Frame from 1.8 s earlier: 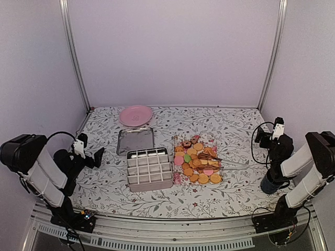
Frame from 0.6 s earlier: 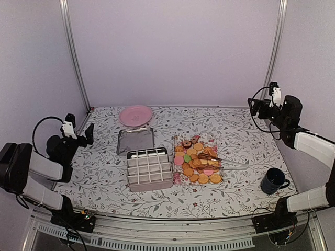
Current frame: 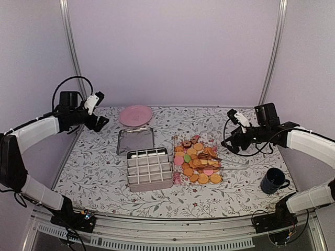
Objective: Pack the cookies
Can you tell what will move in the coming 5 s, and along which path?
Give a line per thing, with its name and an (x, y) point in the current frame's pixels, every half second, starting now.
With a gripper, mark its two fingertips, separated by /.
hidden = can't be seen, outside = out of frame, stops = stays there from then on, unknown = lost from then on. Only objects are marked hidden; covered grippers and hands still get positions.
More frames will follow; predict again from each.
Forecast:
white-handled metal tongs: (219, 164) (219, 164) (219, 164) (219, 164) (218, 165) (217, 163) (201, 154) (179, 146) (173, 145) (169, 146) (168, 144)
robot's left gripper: (95, 109)/(108, 121) (111, 126)/(121, 140) (121, 127)/(128, 145) (123, 128)/(130, 146) (124, 126)/(131, 145) (130, 125)/(135, 146) (146, 136)/(146, 156) (151, 140)/(150, 155) (150, 140)/(151, 154) (152, 144)/(153, 149) (154, 147)/(154, 147)
robot's right gripper: (222, 144)/(231, 134) (223, 154)/(228, 147) (217, 158)/(221, 153) (216, 158)/(218, 156) (214, 161)/(215, 158) (215, 160)/(215, 160) (199, 144)/(199, 144) (174, 137)/(174, 137) (169, 139)/(169, 139) (167, 139)/(167, 139) (167, 138)/(167, 138)

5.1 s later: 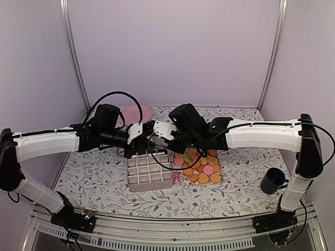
white-handled metal tongs: (168, 144) (161, 108) (167, 97) (174, 94) (180, 91) (180, 90) (179, 90) (179, 90) (186, 94) (195, 108) (200, 120)
robot's left gripper: (154, 146)/(154, 146) (145, 115)/(145, 115) (147, 103)/(147, 103) (150, 96)/(150, 96) (152, 98)/(152, 98) (151, 97)/(151, 97) (150, 97)/(150, 97) (150, 97)/(150, 97) (140, 98)/(141, 107) (114, 100)/(124, 107) (97, 124)/(109, 129)
robot's right gripper: (166, 139)/(167, 134) (189, 92)/(207, 81) (201, 102)/(207, 96) (200, 99)/(199, 91) (191, 92)/(189, 82) (187, 89)/(187, 81) (188, 92)/(188, 86) (187, 89)/(187, 86) (192, 91)/(194, 89) (197, 106)/(201, 103) (201, 116)/(206, 112)

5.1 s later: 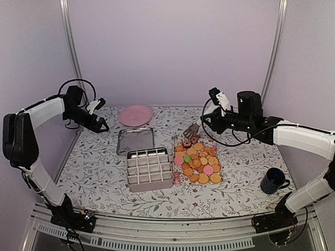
white-handled metal tongs: (200, 121) (203, 133) (206, 142) (205, 145) (207, 141) (195, 126) (176, 129) (156, 133) (137, 137) (143, 126) (167, 132)
orange swirl cookie: (197, 163) (197, 163) (197, 163) (197, 163) (201, 158) (187, 144) (169, 147) (152, 151) (134, 156) stops
robot's left gripper: (97, 125)/(108, 130) (108, 132)/(118, 140) (111, 132)/(120, 142) (111, 131)/(121, 141) (111, 128)/(121, 138) (110, 130)/(120, 139) (100, 138)/(111, 145) stops
robot's right gripper: (201, 118)/(206, 114) (204, 129)/(209, 125) (205, 138)/(210, 135) (205, 141)/(211, 137) (207, 137)/(210, 135) (196, 125)/(199, 122) (146, 128)/(148, 124) (134, 132)/(137, 128) (134, 135)/(137, 130) (135, 131)/(139, 125) (166, 127)/(171, 121)

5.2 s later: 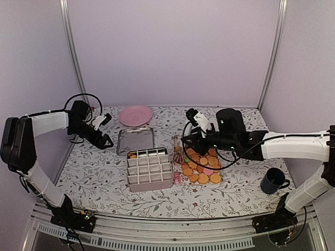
white-handled metal tongs: (184, 142) (191, 137) (194, 141) (198, 142) (196, 133) (172, 127) (145, 131) (143, 133) (144, 134) (148, 131) (154, 118)
small golden cookie: (195, 157) (195, 157) (195, 157) (196, 155) (192, 146) (166, 141) (140, 147) (139, 149) (139, 151) (141, 154) (140, 155)
robot's right gripper: (182, 139)/(186, 134) (192, 133)/(198, 128) (193, 137)/(199, 132) (197, 138)/(201, 135) (199, 133)/(202, 131) (164, 114)/(167, 112) (142, 130)/(144, 127) (142, 129)/(144, 127) (142, 130)/(145, 126) (144, 135)/(148, 130) (148, 124)/(152, 119)

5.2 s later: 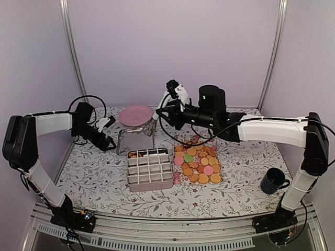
white-handled metal tongs: (156, 114) (187, 129) (197, 139) (198, 143) (197, 146) (198, 144) (186, 127) (169, 122) (162, 129) (164, 125) (182, 127)
orange flower-shaped cookie: (193, 164) (193, 164) (193, 164) (193, 164) (193, 164) (194, 161) (181, 145) (163, 143) (156, 151) (155, 154) (155, 154)
robot's left gripper: (105, 140)/(115, 147) (119, 149)/(128, 160) (123, 154)/(130, 165) (114, 144)/(123, 154) (109, 139)/(118, 148) (109, 137)/(118, 146) (108, 137)/(118, 146) (108, 140)/(117, 149) stops
robot's right gripper: (157, 112)/(161, 107) (189, 130)/(193, 126) (197, 135)/(203, 130) (196, 142)/(202, 136) (193, 145)/(198, 140) (195, 140)/(198, 137) (189, 120)/(192, 117) (165, 122)/(168, 119) (162, 124)/(165, 122) (163, 122)/(168, 119) (184, 126)/(189, 122)

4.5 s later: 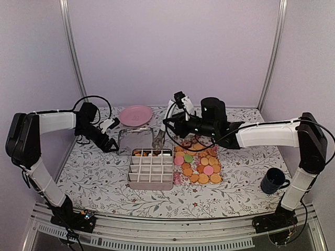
white-handled metal tongs: (164, 125) (182, 127) (187, 141) (190, 151) (188, 147) (183, 131) (169, 125) (167, 128) (166, 129) (167, 129) (191, 125)
golden scalloped cookie: (188, 172) (188, 172) (188, 172) (188, 172) (185, 167) (178, 152) (165, 144) (164, 147) (166, 152) (168, 154) (168, 154)
robot's right gripper: (163, 122)/(168, 119) (184, 126)/(189, 122) (190, 144)/(195, 139) (189, 147)/(195, 143) (189, 148)/(194, 144) (187, 133)/(192, 130) (169, 122)/(173, 118) (165, 125)/(170, 121) (164, 126)/(170, 121) (164, 126)/(170, 121) (191, 118)/(197, 113)

